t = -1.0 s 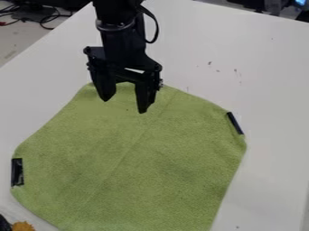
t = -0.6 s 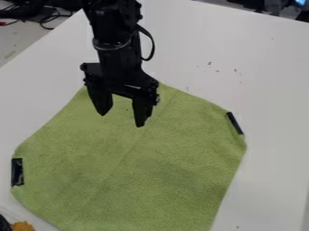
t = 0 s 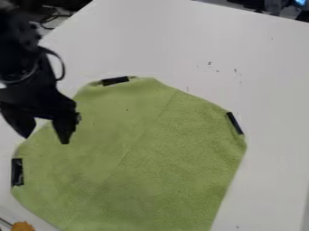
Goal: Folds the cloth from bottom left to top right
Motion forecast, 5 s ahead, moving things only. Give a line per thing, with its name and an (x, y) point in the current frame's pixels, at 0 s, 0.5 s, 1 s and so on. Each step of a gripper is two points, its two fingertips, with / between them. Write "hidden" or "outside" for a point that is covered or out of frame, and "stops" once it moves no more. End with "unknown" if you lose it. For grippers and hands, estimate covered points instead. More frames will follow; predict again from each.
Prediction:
green cloth: (132, 163) (132, 163) (132, 163) (131, 162) (128, 161) (124, 158) (138, 157) (148, 156) (150, 156) (152, 155) (153, 155)
black robot gripper: (26, 138)/(65, 144) (0, 159)/(28, 171) (0, 173)/(23, 184) (4, 179)/(19, 185) (10, 177)/(15, 179) (12, 147)/(17, 149) (62, 125)/(68, 128) (109, 121)/(115, 124) (126, 124)/(140, 129) (136, 127)/(159, 133) (142, 129)/(170, 136)

